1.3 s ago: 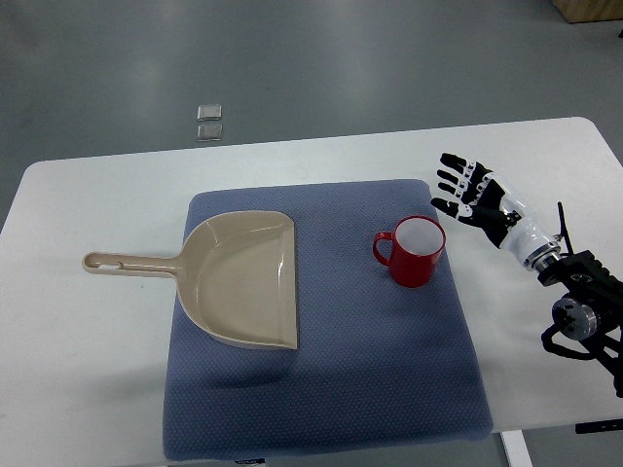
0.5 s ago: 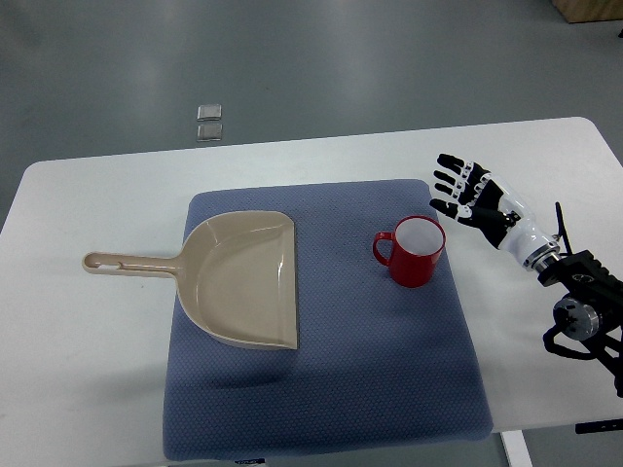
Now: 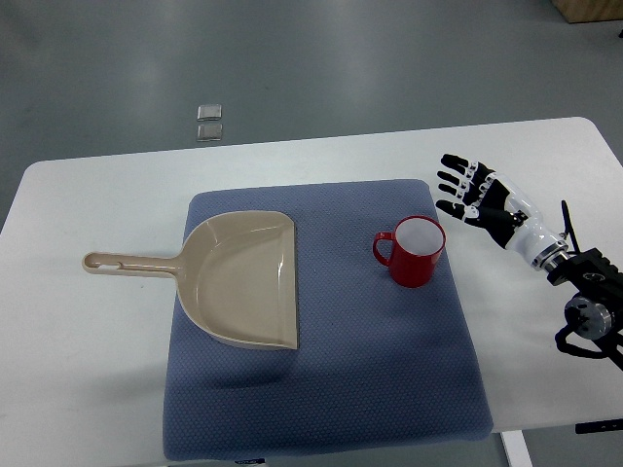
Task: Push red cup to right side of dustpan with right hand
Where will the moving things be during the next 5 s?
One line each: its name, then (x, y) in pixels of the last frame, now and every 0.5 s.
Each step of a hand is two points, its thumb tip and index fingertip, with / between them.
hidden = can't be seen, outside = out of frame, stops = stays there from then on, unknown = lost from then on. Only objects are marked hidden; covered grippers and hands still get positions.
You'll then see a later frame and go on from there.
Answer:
red cup: (413, 251) (413, 251) (413, 251) (413, 251) (413, 251) (413, 251) (413, 251) (412, 251) (407, 252) (394, 255) (381, 259)
right robot hand: (437, 203)/(443, 159) (435, 216)/(435, 170) (434, 229)/(428, 181) (432, 242)/(421, 192) (428, 247)/(414, 196) (420, 255)/(405, 203) (412, 262)/(396, 209) (404, 264)/(390, 212) (397, 259)/(386, 210) (384, 261)/(373, 213) (370, 263)/(360, 216)

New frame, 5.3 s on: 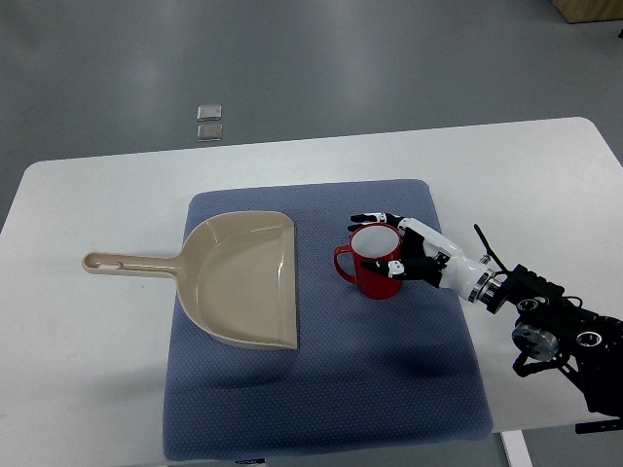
red cup: (373, 261) (359, 262) (345, 263) (332, 264) (320, 268) (308, 272) (314, 273) (321, 274) (325, 275) stops
right robot hand: (362, 264)/(351, 218) (347, 265)/(337, 219) (332, 266)/(323, 220) (318, 268)/(309, 221) (304, 272)/(296, 222) (290, 276)/(282, 224) (298, 281)/(290, 225) (310, 284)/(301, 228) (322, 289)/(311, 231) (328, 294)/(316, 235) (337, 287)/(325, 228)

